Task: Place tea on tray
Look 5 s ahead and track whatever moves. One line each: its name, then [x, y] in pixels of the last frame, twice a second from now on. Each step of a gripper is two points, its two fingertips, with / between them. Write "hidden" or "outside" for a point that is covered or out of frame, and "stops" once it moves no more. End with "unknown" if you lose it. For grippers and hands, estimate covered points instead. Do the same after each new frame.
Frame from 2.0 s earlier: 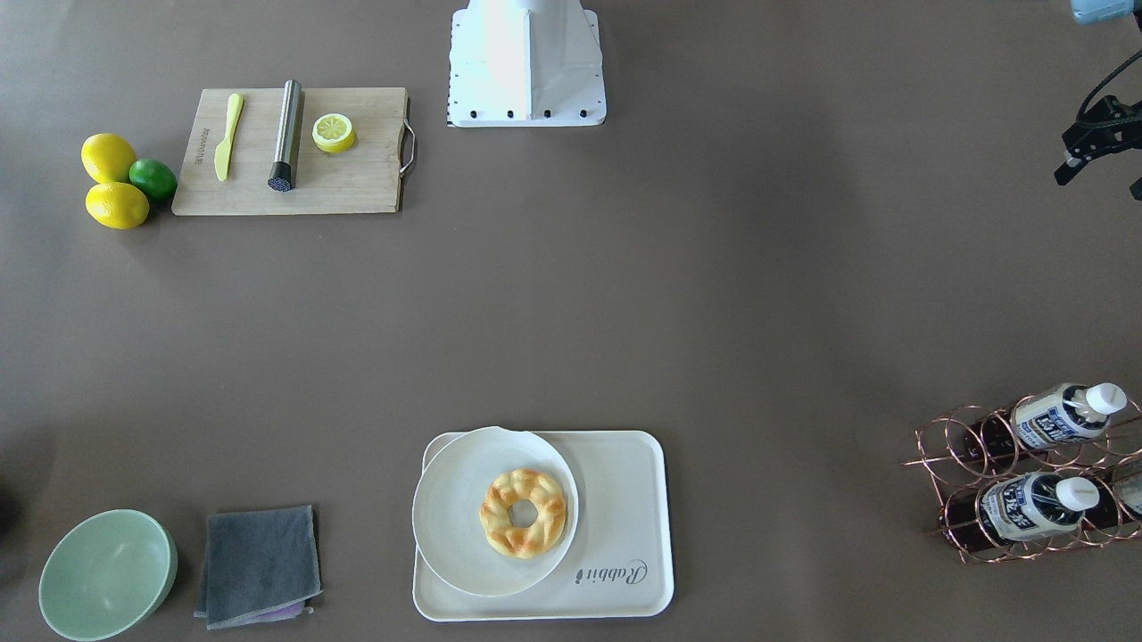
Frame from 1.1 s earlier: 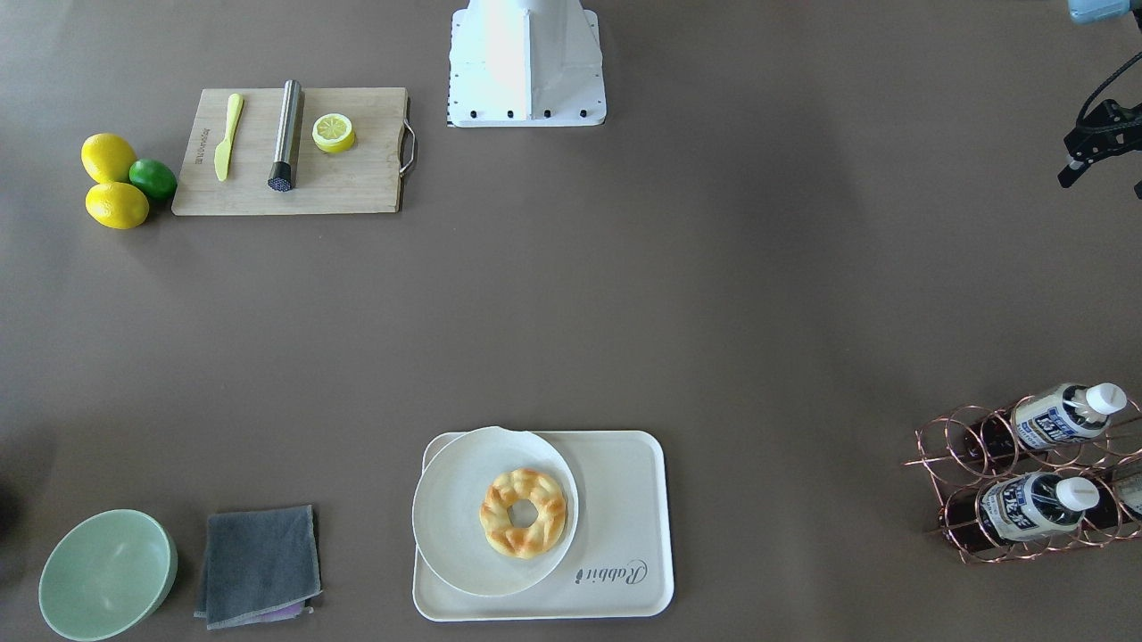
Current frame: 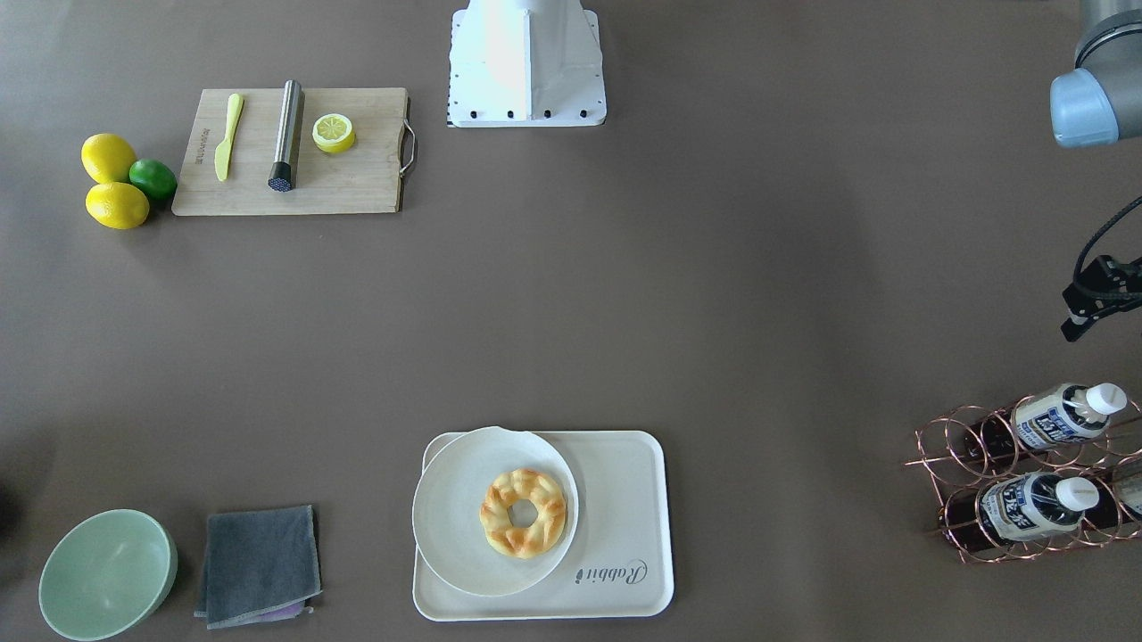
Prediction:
tea bottle with white cap: [1039, 421] [1033, 419] [1027, 418] [1038, 405] [992, 365] [884, 308] [776, 250] [633, 219] [580, 218] [552, 223] [542, 225]
tea bottle with white cap: [1017, 510] [1017, 510] [1017, 510] [1022, 518] [1029, 526] [1034, 528] stops
tea bottle with white cap: [1121, 494] [1116, 483] [1112, 472] [1097, 443] [1086, 424] stops
copper wire bottle rack: [1031, 480] [1028, 477] [1025, 475] [1016, 465] [1010, 458] stops
robot's left gripper: outside/[1070, 334] outside/[1073, 394] [1103, 396]/[1076, 393] [1104, 373]/[1078, 371] outside [1133, 252]/[1098, 251] [860, 191]/[829, 195] [645, 167]/[618, 173] [571, 183]/[547, 187] [555, 183]/[530, 187] [578, 156]/[510, 164]

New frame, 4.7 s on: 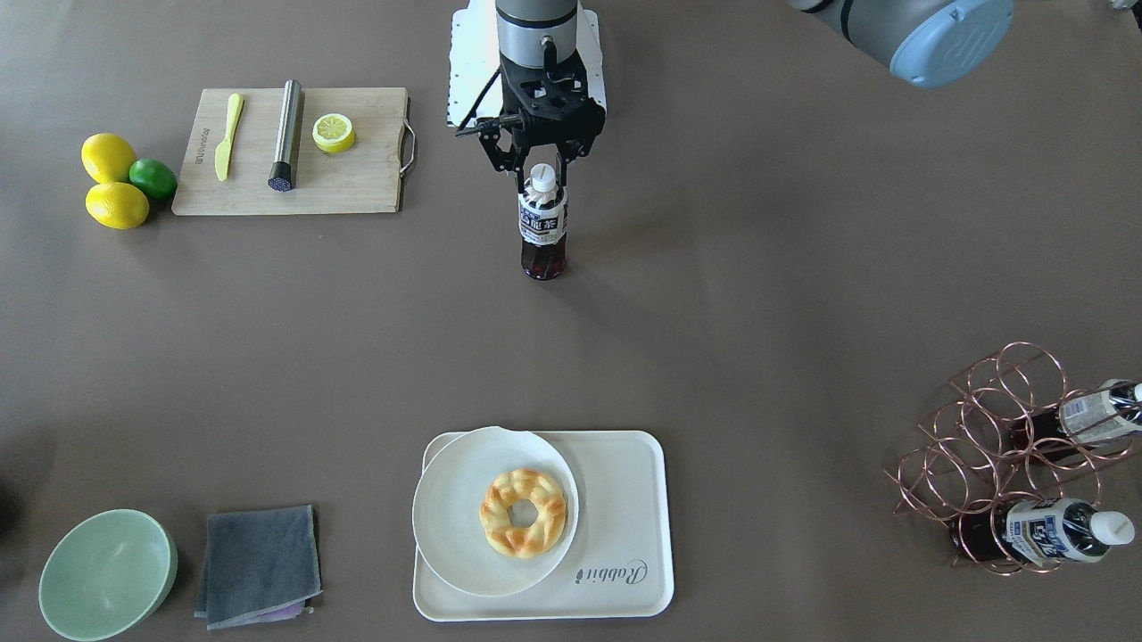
tea bottle with white cap: [542, 225] [542, 225] [542, 225] [542, 225] [542, 225] [542, 225] [550, 254] [568, 326] [586, 398] [602, 452] [615, 483]
robot's left gripper: [559, 179]/[523, 185] [592, 149]/[519, 156] [678, 142]/[603, 145] [784, 162]/[705, 161] [825, 174]/[745, 170] [834, 177]/[752, 172] [835, 173]/[754, 168] [836, 171]/[755, 166] [851, 156]/[771, 153] [957, 153]/[874, 146] [1135, 174]/[1045, 159]
robot's right gripper: outside outside [195, 228]/[118, 249] [461, 164]/[389, 175] [543, 130]/[471, 139] [568, 160]/[503, 165] [570, 184]/[526, 186] [561, 188]/[534, 189] [606, 299]/[572, 298] [642, 444]/[607, 442] [662, 491]/[629, 488]

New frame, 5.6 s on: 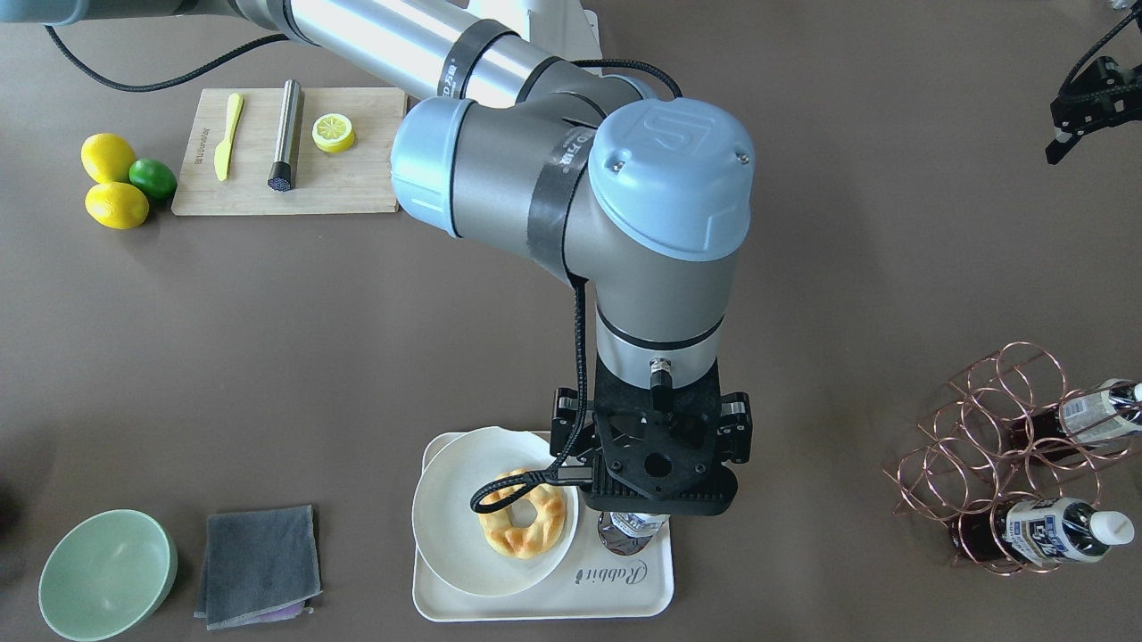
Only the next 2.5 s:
robot's left gripper: outside/[1056, 157] outside/[1081, 162] outside outside outside outside
robot's right gripper: [697, 489]/[594, 483] [519, 413]/[413, 421] [207, 333]/[99, 357] outside outside outside

